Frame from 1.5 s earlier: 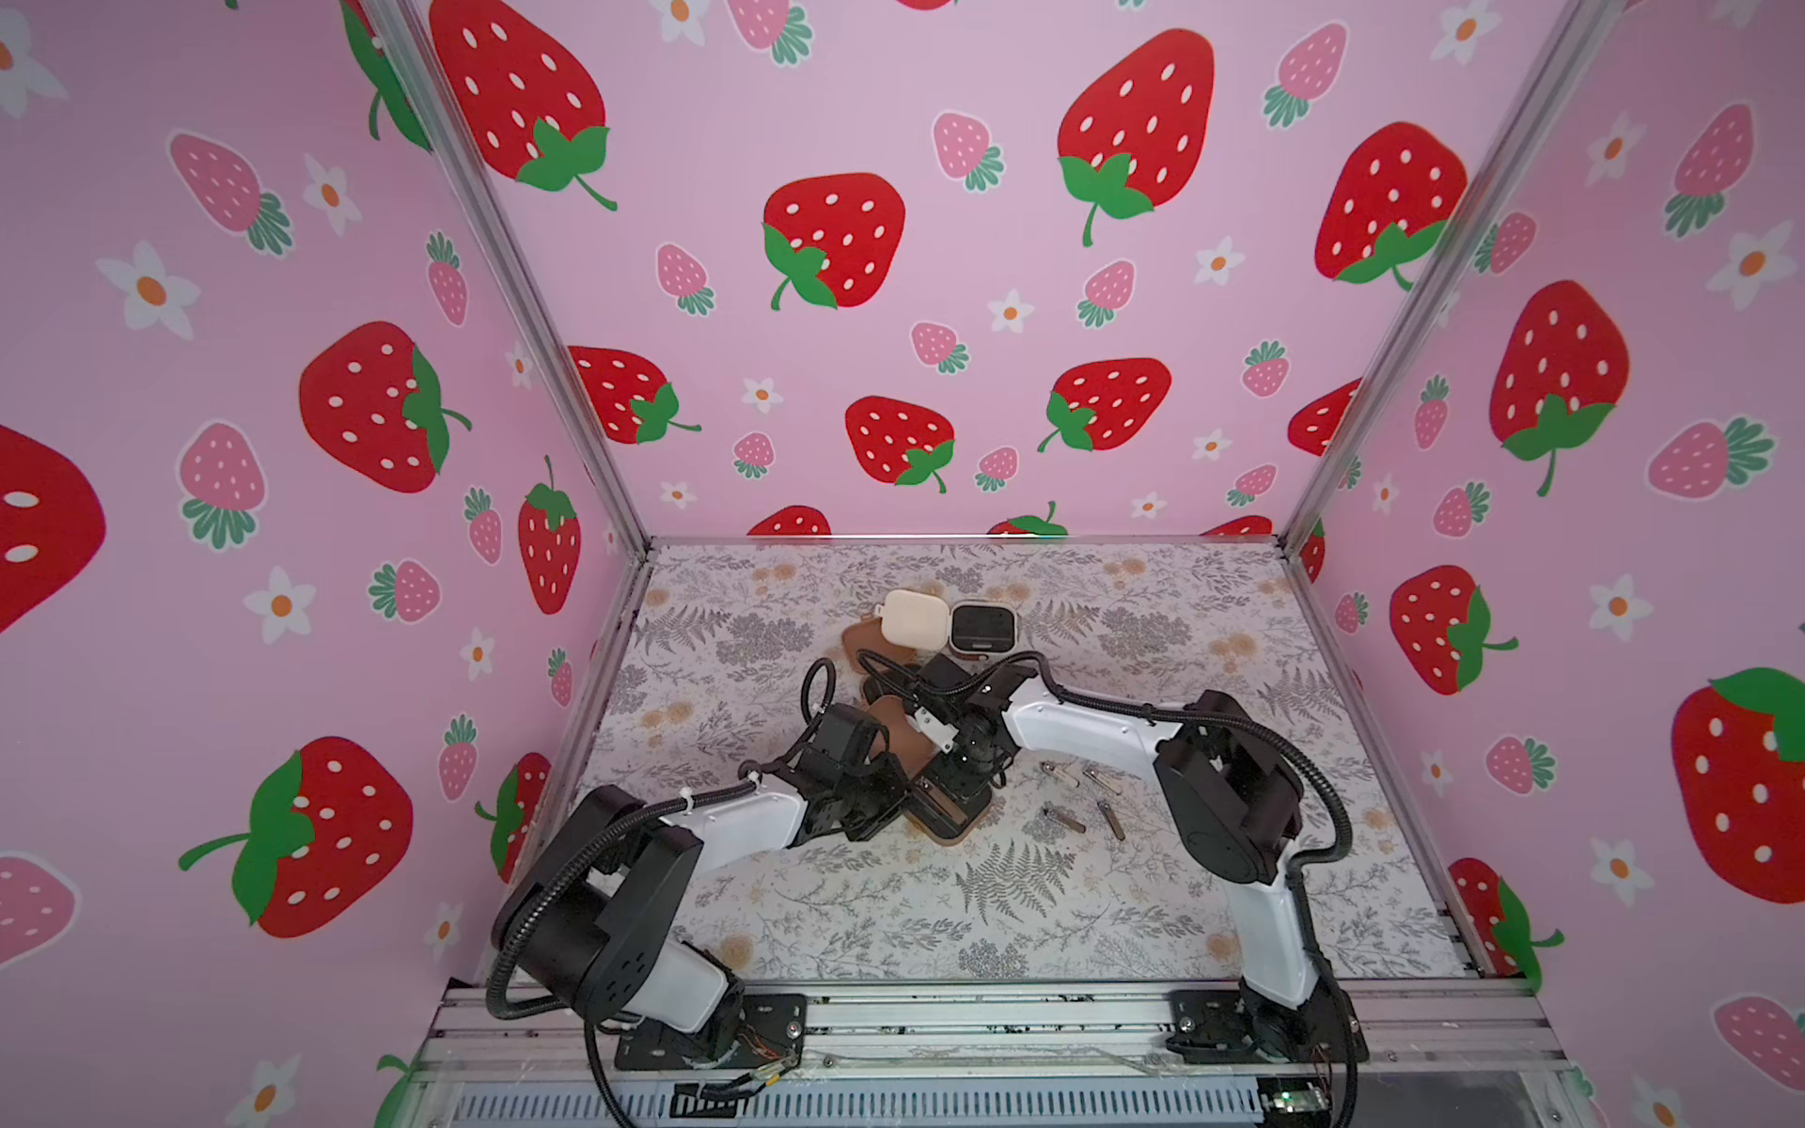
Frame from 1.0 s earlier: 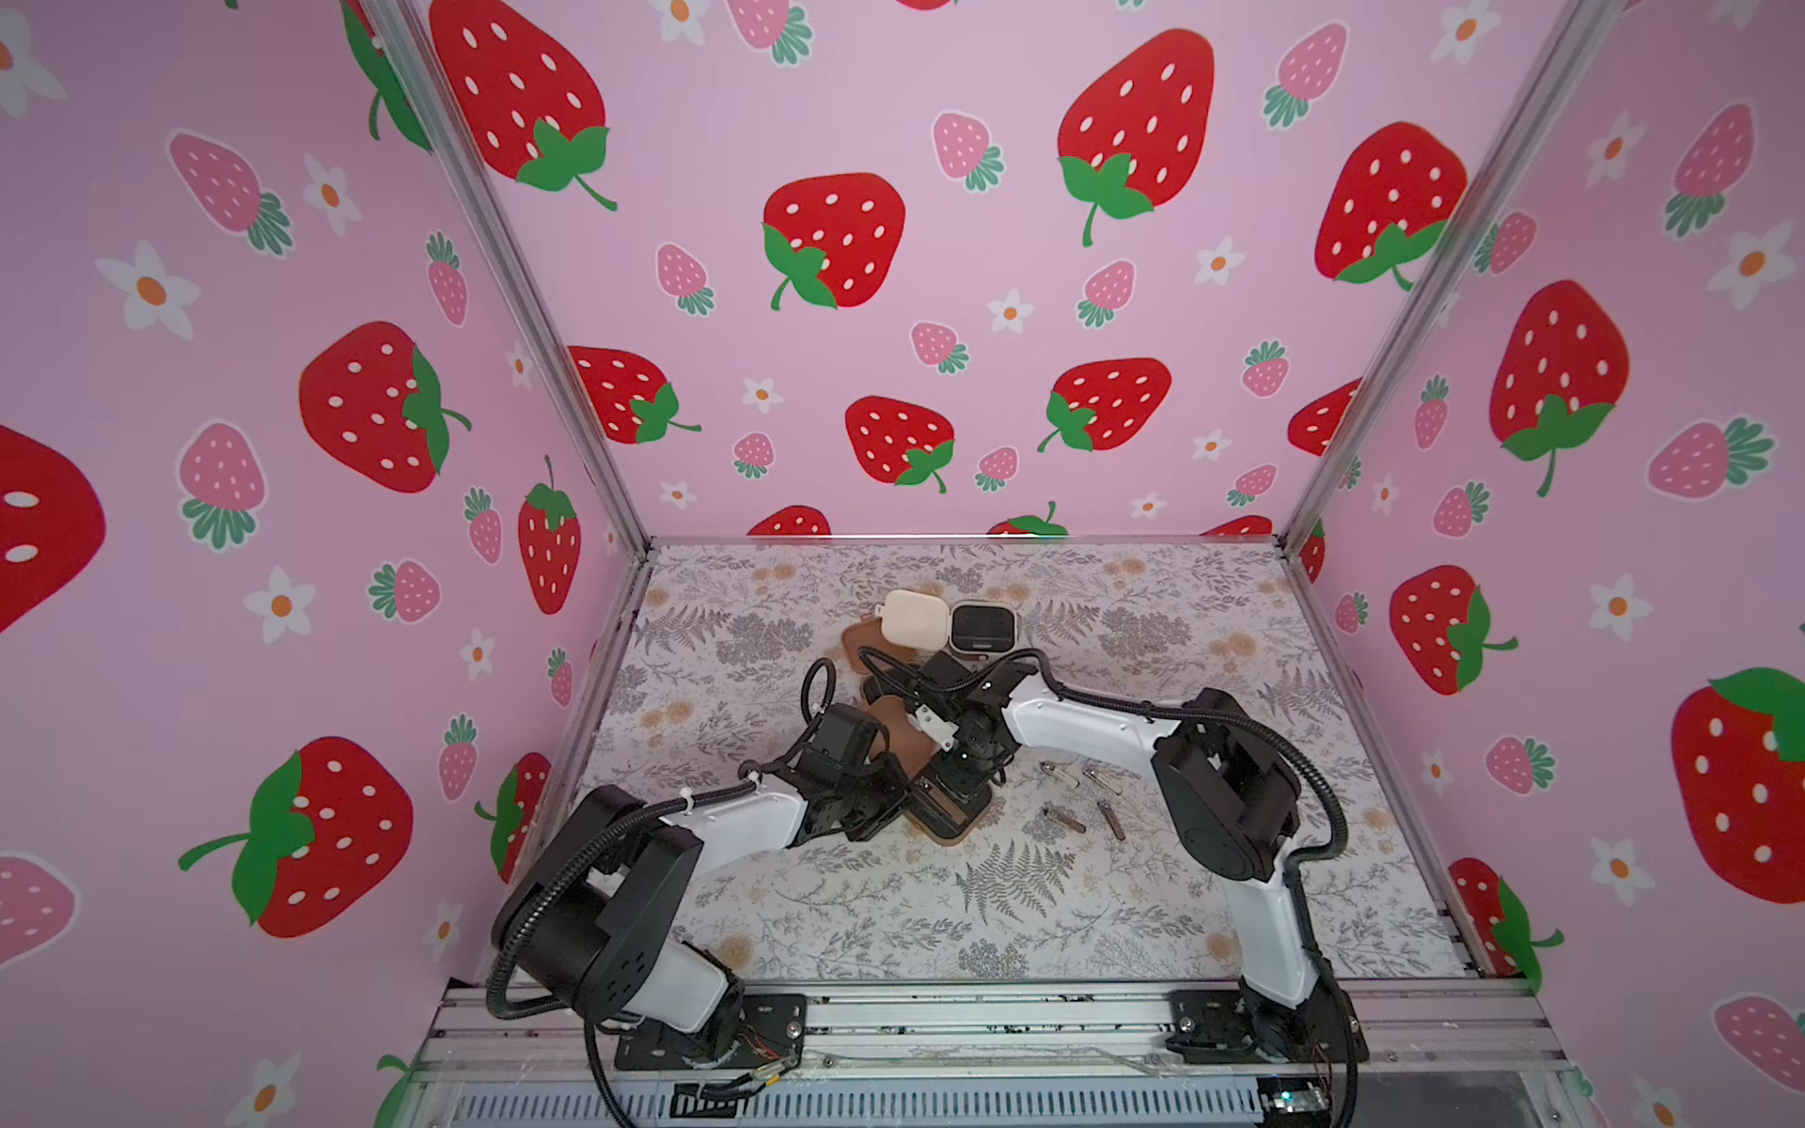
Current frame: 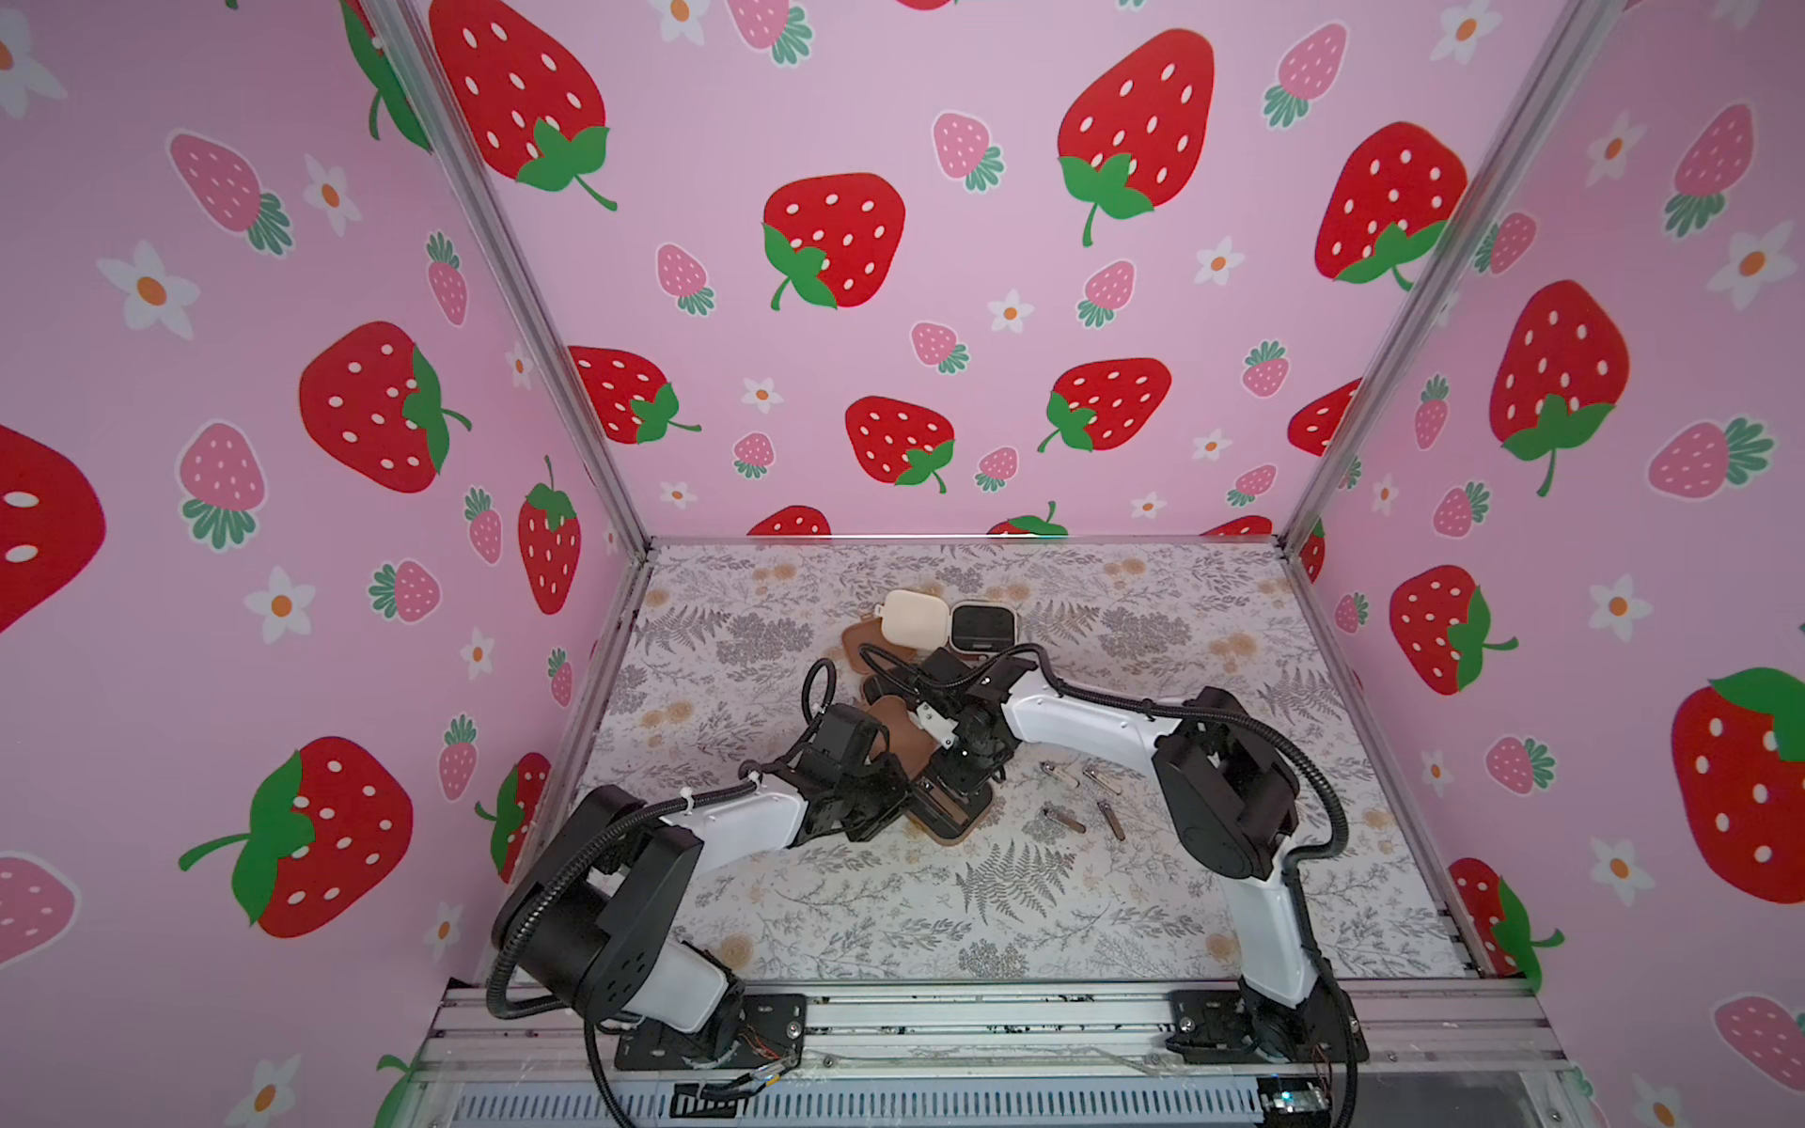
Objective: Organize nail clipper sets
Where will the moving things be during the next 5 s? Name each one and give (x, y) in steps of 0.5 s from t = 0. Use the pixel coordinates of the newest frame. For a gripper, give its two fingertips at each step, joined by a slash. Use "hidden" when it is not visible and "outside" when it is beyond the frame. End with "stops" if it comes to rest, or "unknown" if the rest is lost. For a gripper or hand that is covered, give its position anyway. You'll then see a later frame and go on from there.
robot's left gripper: (913, 802)/(913, 802) (915, 803)/(915, 803) (916, 803)/(916, 803) (916, 803)/(916, 803) (916, 803)/(916, 803) (916, 803)/(916, 803) (916, 784)/(916, 784) (879, 784)/(915, 762) (837, 779)/(875, 749) (862, 745)/(895, 722) (886, 727)/(918, 713)

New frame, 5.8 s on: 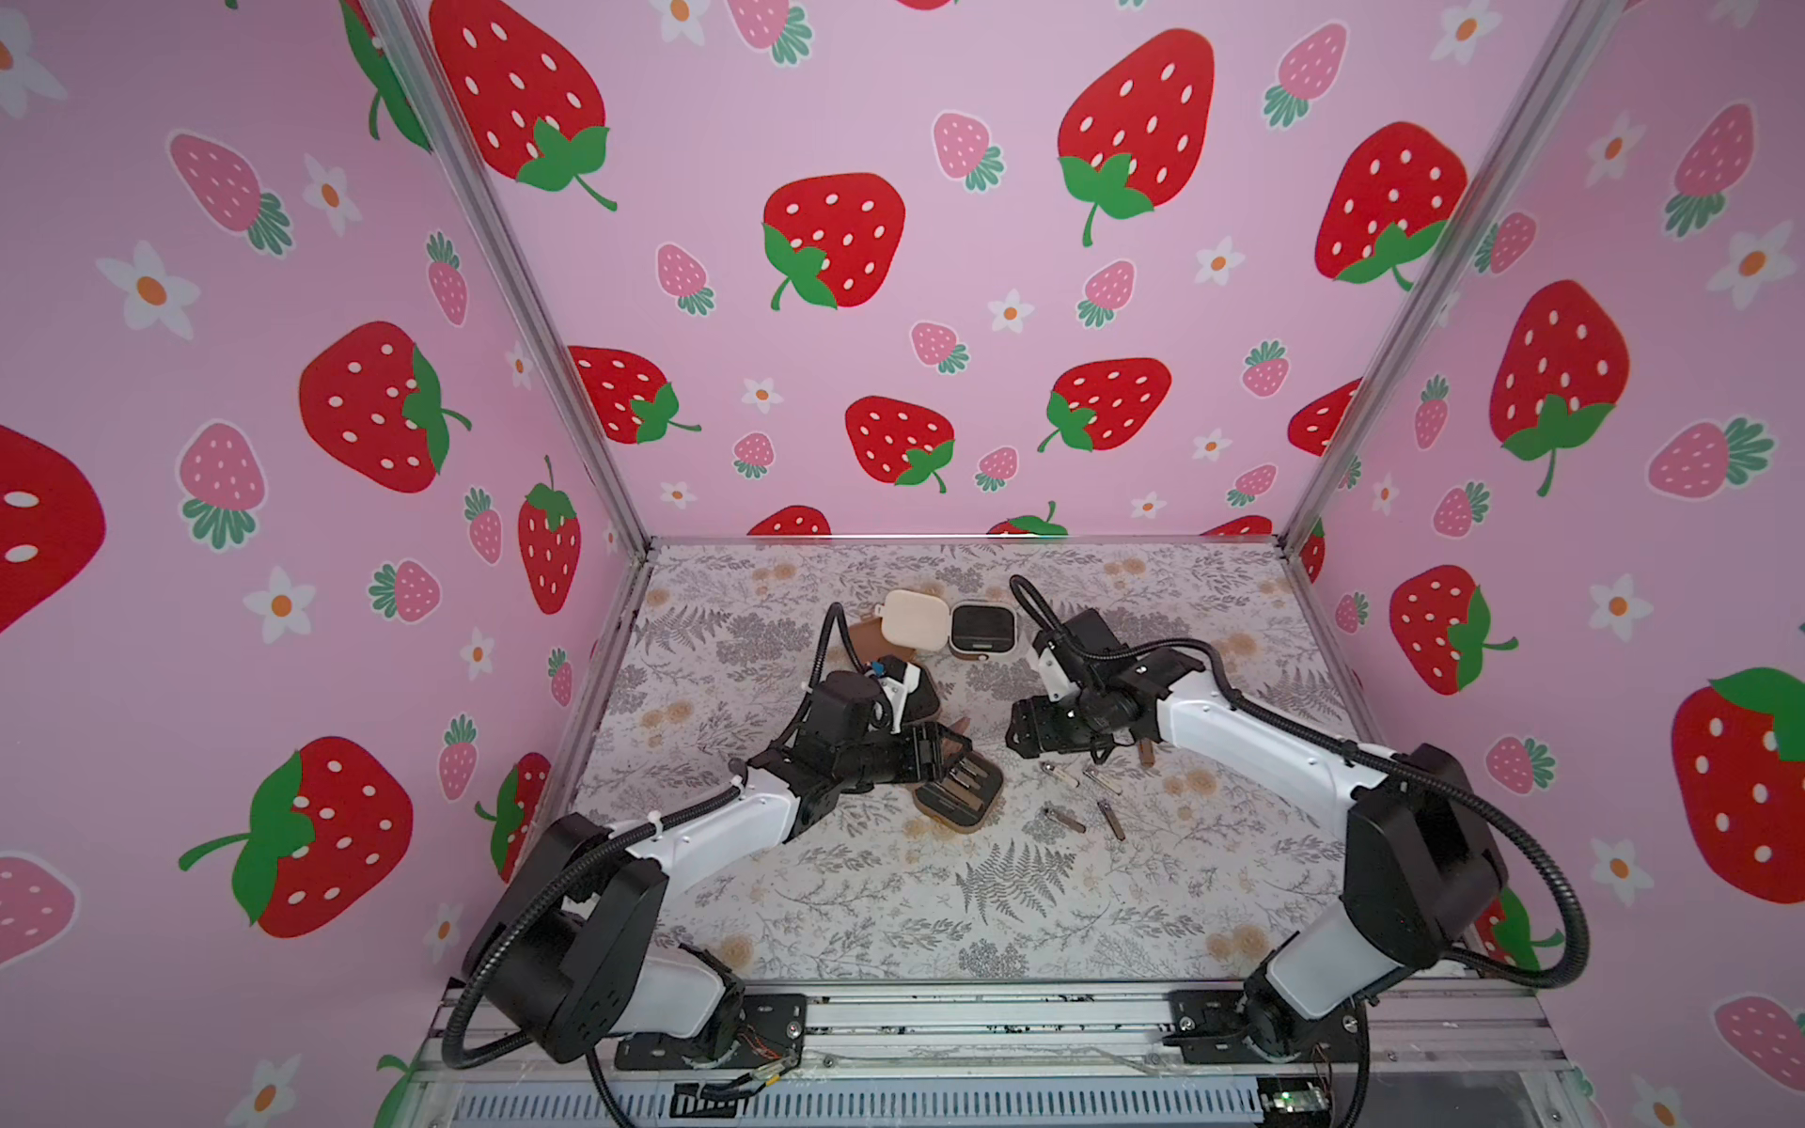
brown manicure case with label: (951, 778) (957, 787) (955, 791) (948, 792) (938, 790) (936, 790) (934, 790) (934, 790) (934, 790) (929, 790) (914, 787)
robot's left gripper: (938, 749)/(970, 747) (951, 777)/(982, 774) (932, 772)/(966, 770) (898, 775)/(937, 775) (897, 783)/(933, 782) (889, 787)/(926, 784) stops
robot's right gripper: (1007, 741)/(1052, 738) (997, 750)/(1030, 755) (987, 783)/(1007, 787) (976, 776)/(990, 779) (960, 761)/(981, 764) (966, 768)/(983, 768) (962, 787)/(974, 788) (970, 794)/(987, 794) (967, 791)/(981, 792) (955, 792)/(970, 794) (947, 791)/(962, 796)

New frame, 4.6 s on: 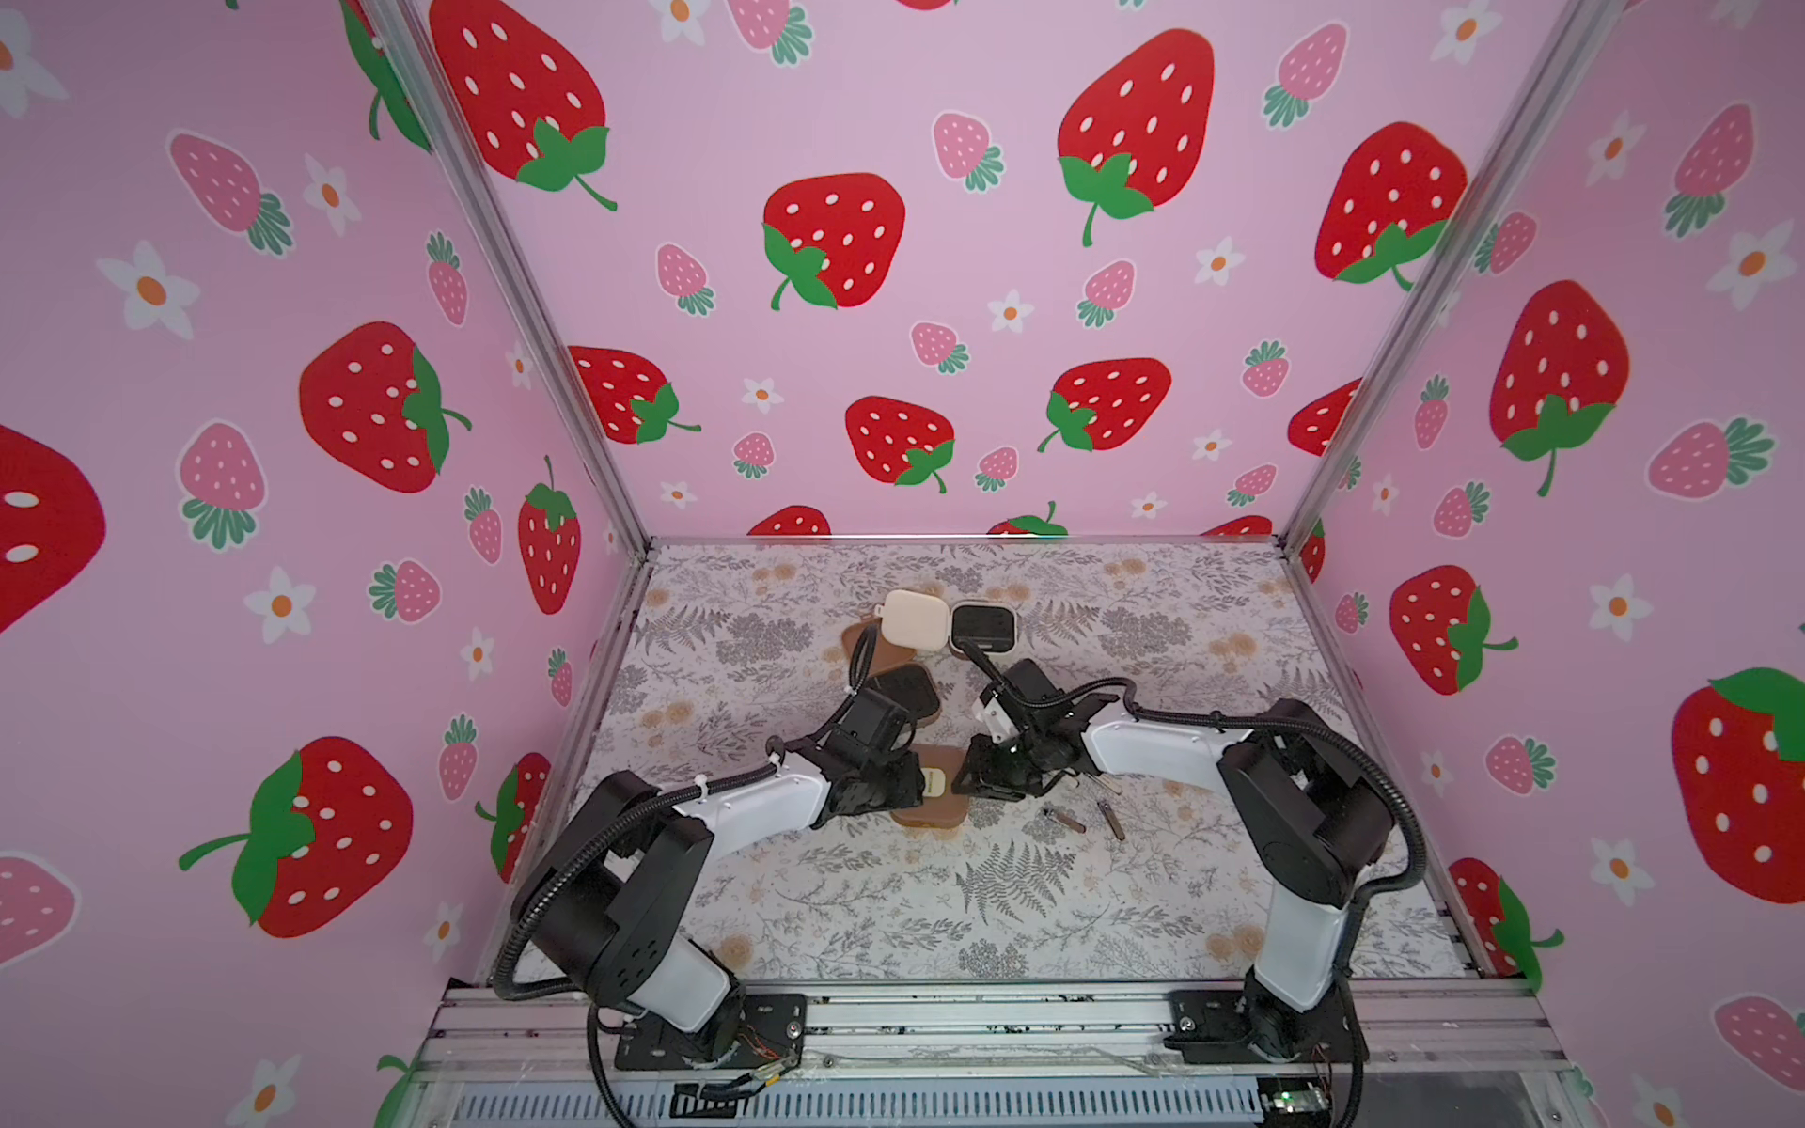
brown manicure case with label: (928, 790) (911, 787) (826, 770) stops
brown case with black lining: (888, 674) (888, 674) (888, 674) (888, 674) (888, 674) (888, 674) (886, 669) (894, 702) (909, 733) (922, 743) (922, 744)
robot's left gripper: (892, 790)/(923, 786) (875, 790)/(906, 785) (790, 774)/(819, 758) (768, 756)/(803, 739) (823, 695)/(860, 680) (859, 701)/(880, 692) (863, 703)/(867, 701) (865, 724)/(867, 723) (886, 780)/(888, 780) (897, 783)/(902, 781) (895, 770)/(924, 760)
robot's right gripper: (954, 793)/(969, 796) (937, 789)/(951, 793) (851, 773)/(867, 774) (849, 763)/(877, 758) (961, 697)/(989, 688) (1027, 735)/(1054, 729) (1030, 742)/(1056, 738) (1035, 747)/(1061, 742) (1060, 750)/(1089, 744) (1130, 736)/(1166, 736) (1132, 731)/(1163, 732)

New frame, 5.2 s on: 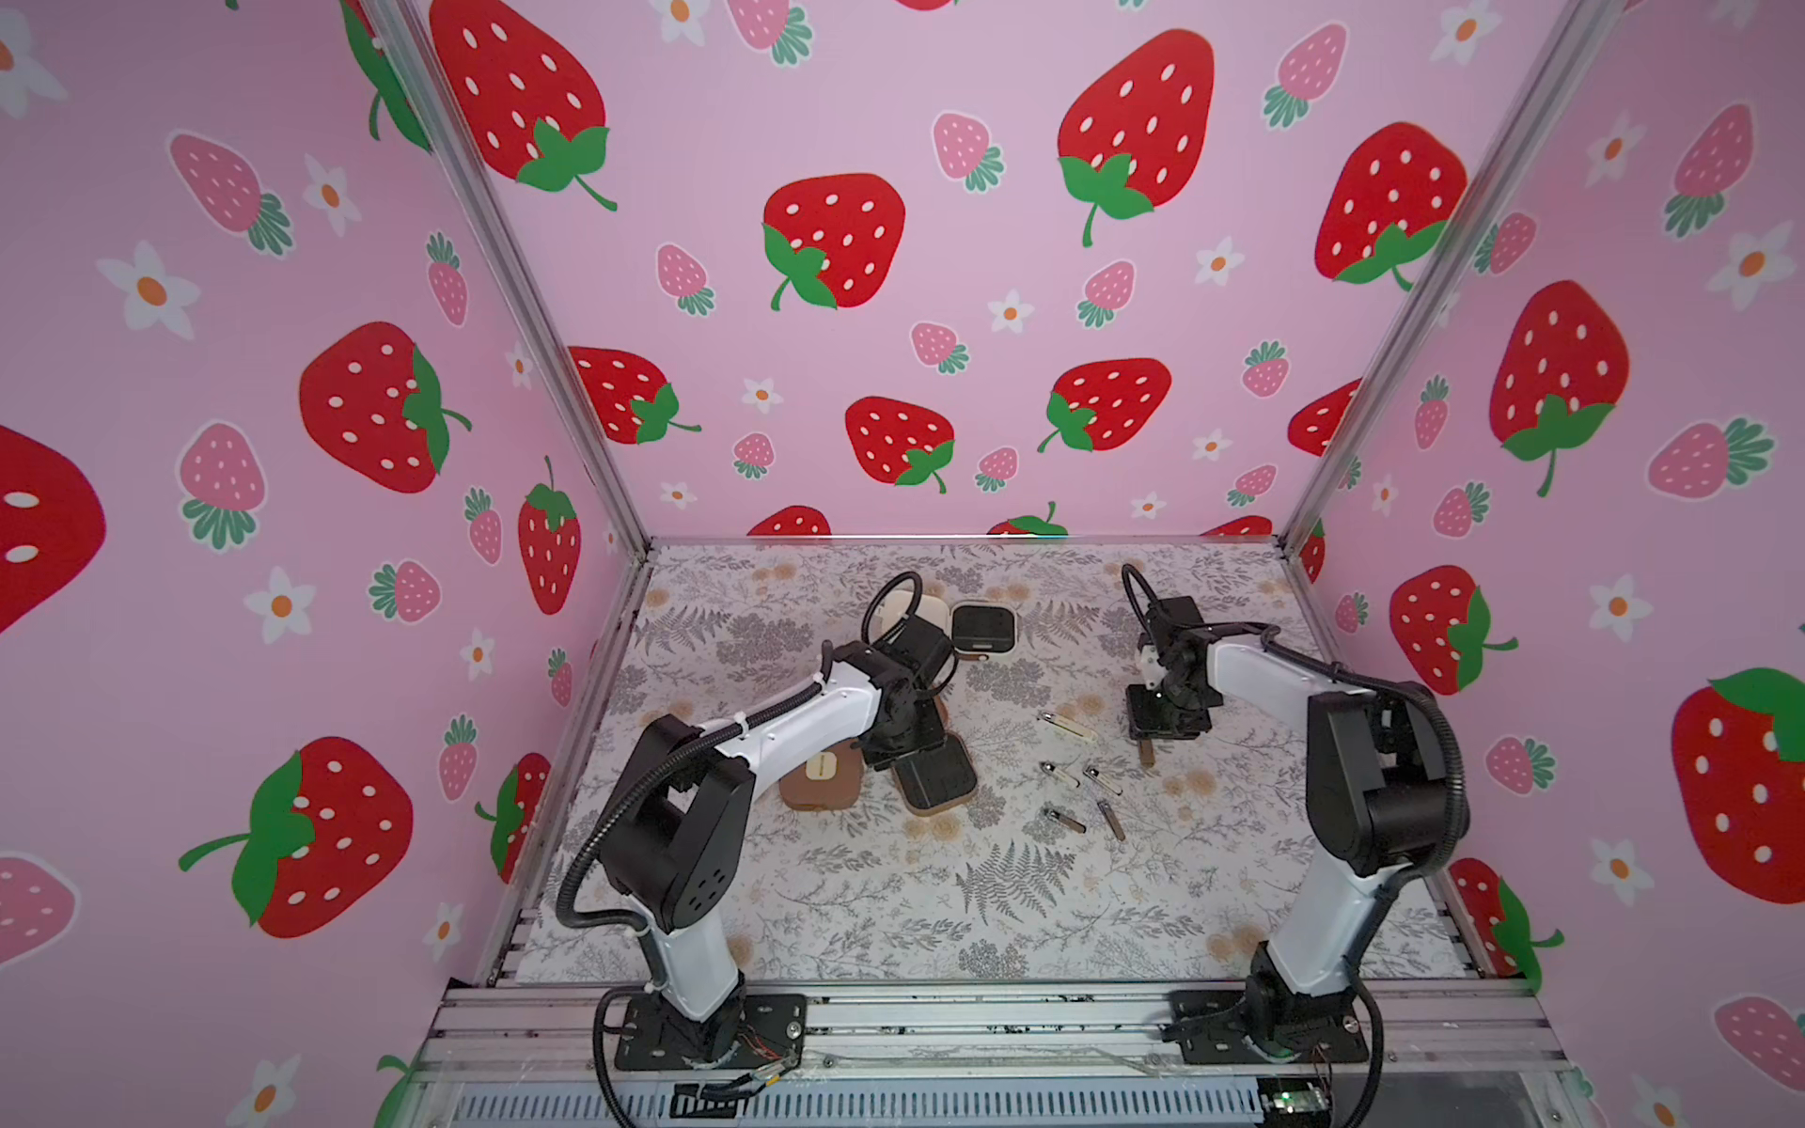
brown nail file: (1142, 742) (1145, 739) (1089, 736) (1034, 734) (970, 749) (940, 767) stops
robot's left gripper: (900, 757)/(931, 746) (904, 736)/(934, 726) (892, 729)/(922, 720) (866, 741)/(894, 731) (847, 743)/(874, 732) (842, 752)/(869, 740) (839, 758)/(866, 746) (841, 759)/(867, 746) (842, 761)/(869, 748) stops
robot's right gripper: (1133, 734)/(1158, 734) (1141, 734)/(1152, 735) (1141, 728)/(1152, 727) (1032, 722)/(1043, 719) (951, 740)/(961, 737) (926, 761)/(936, 758) stops

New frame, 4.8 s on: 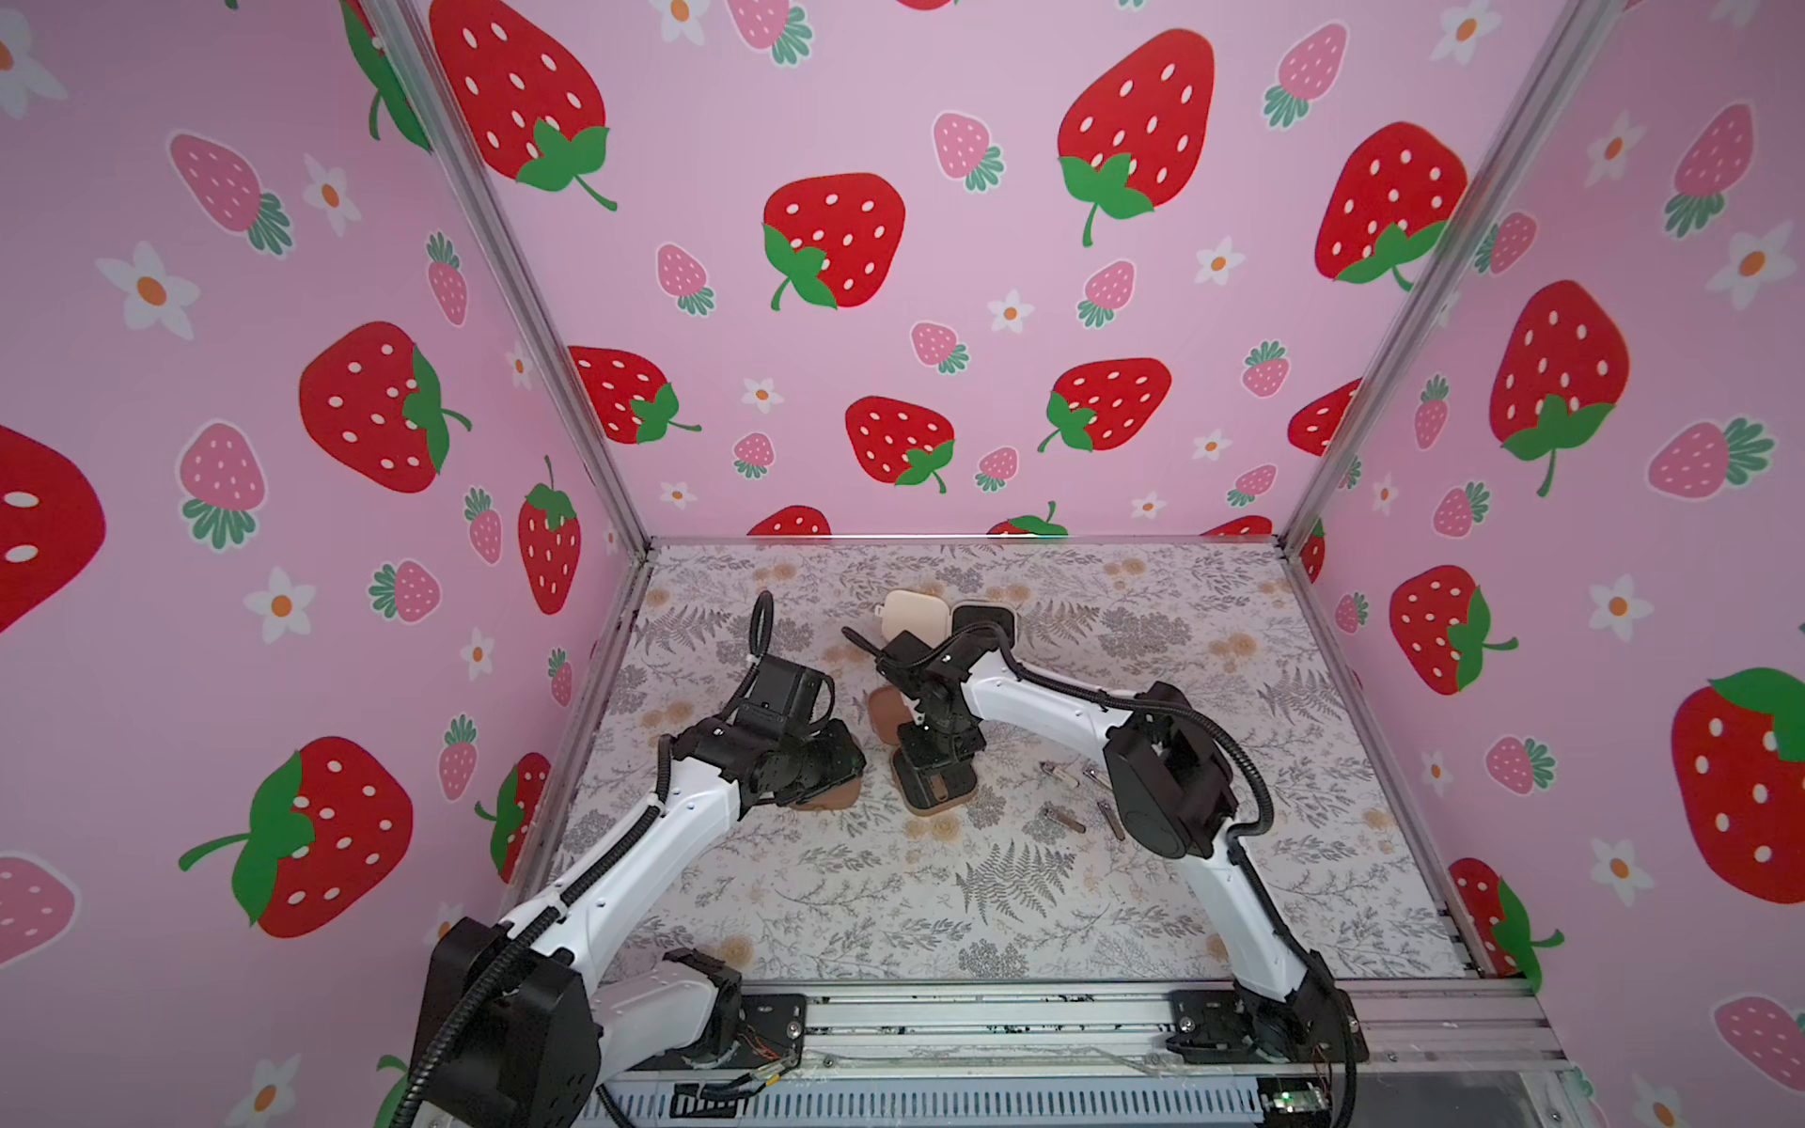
robot's left gripper: (837, 773)/(863, 760) (838, 776)/(865, 763) (841, 778)/(867, 764) (842, 779)/(868, 766) (845, 778)/(871, 765) (846, 778)/(872, 764) (851, 793)/(877, 780) (867, 770)/(893, 759) (905, 747)/(905, 747) (910, 765)/(910, 765) (907, 764)/(907, 764)
robot's right gripper: (925, 776)/(942, 770) (925, 774)/(946, 766) (925, 767)/(936, 763) (929, 772)/(937, 770) (930, 775)/(935, 773) (930, 782)/(938, 780) (931, 773)/(938, 771) (927, 776)/(944, 770) (960, 742)/(980, 734) (1029, 764)/(1050, 759) (1056, 796)/(1081, 789)

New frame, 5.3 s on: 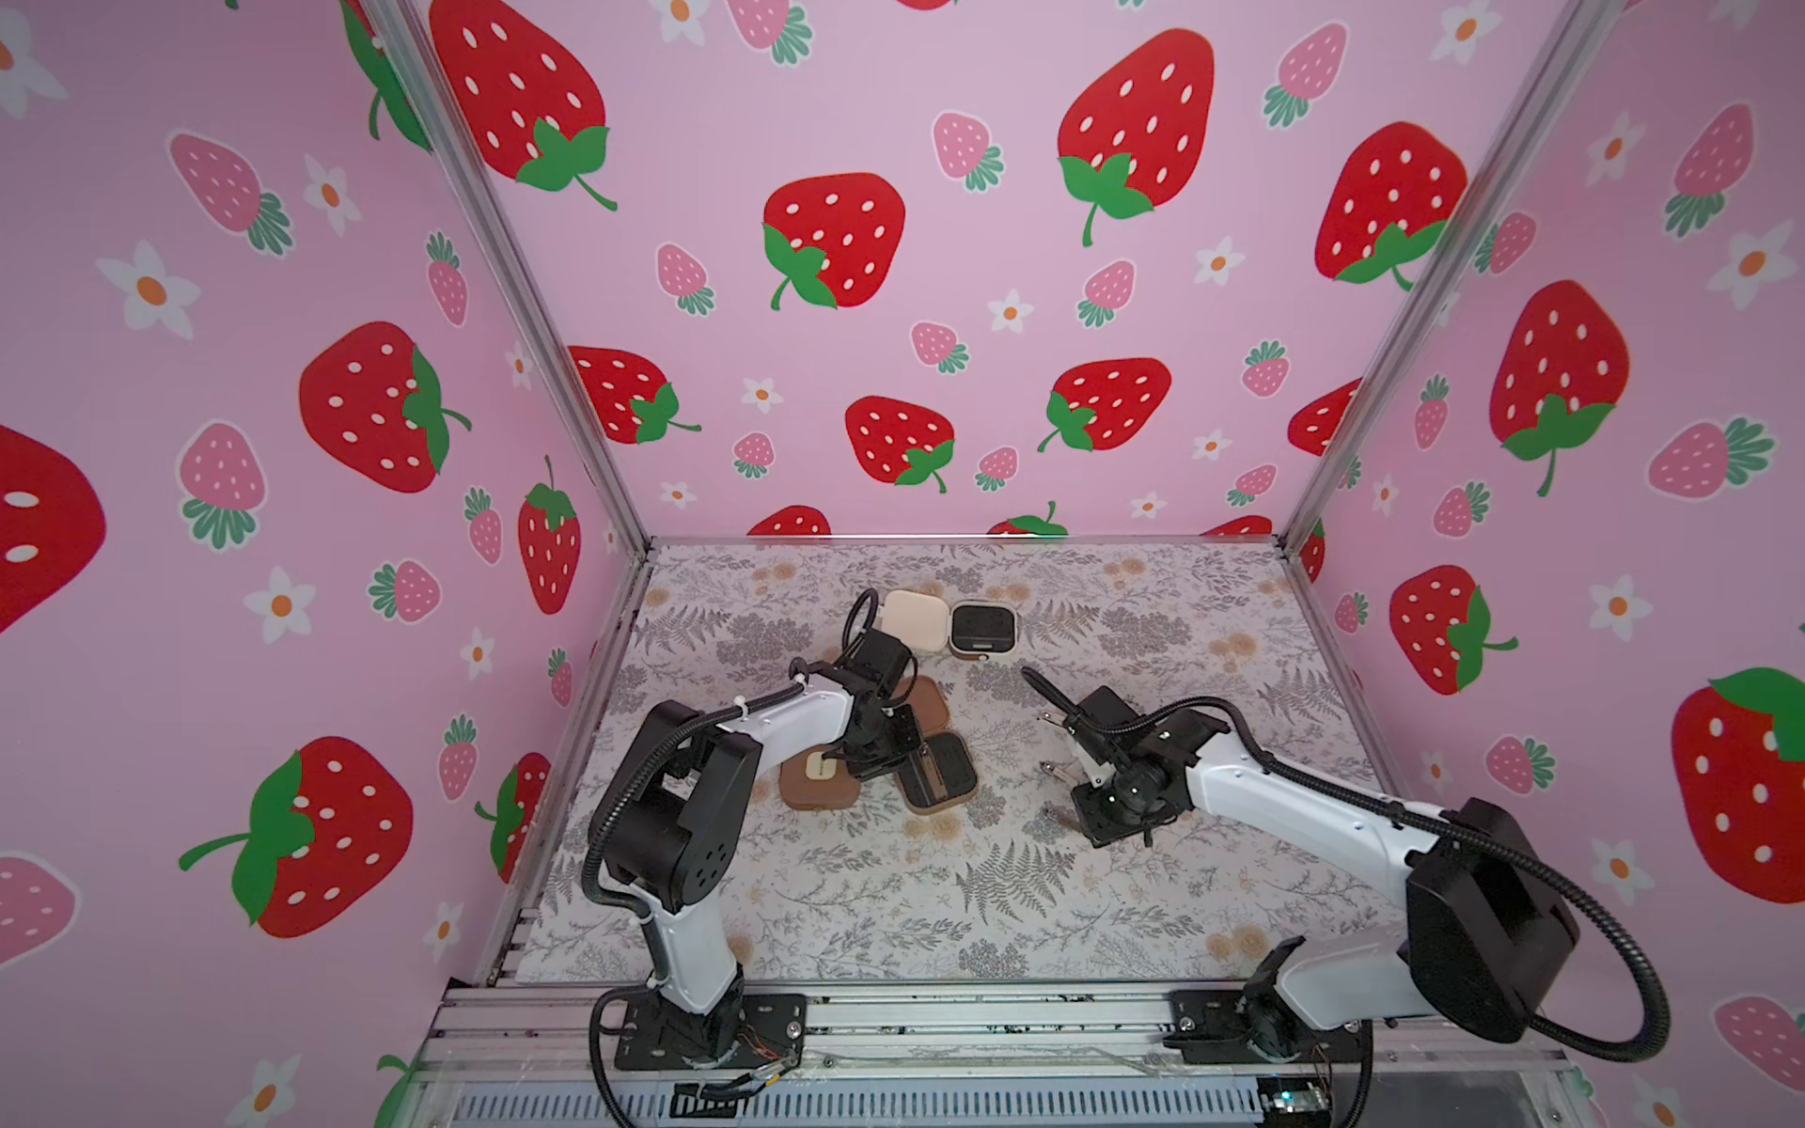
metal nail clipper: (1063, 818) (1063, 818) (1062, 818) (1061, 818) (1036, 797) (1007, 773) (971, 765) (962, 767) stops
robot's right gripper: (1085, 829)/(1114, 819) (1064, 834)/(1090, 818) (1051, 822)/(1068, 810) (1054, 828)/(1067, 819) (1060, 826)/(1065, 822) (999, 765)/(1005, 763) (962, 762)/(967, 761) stops

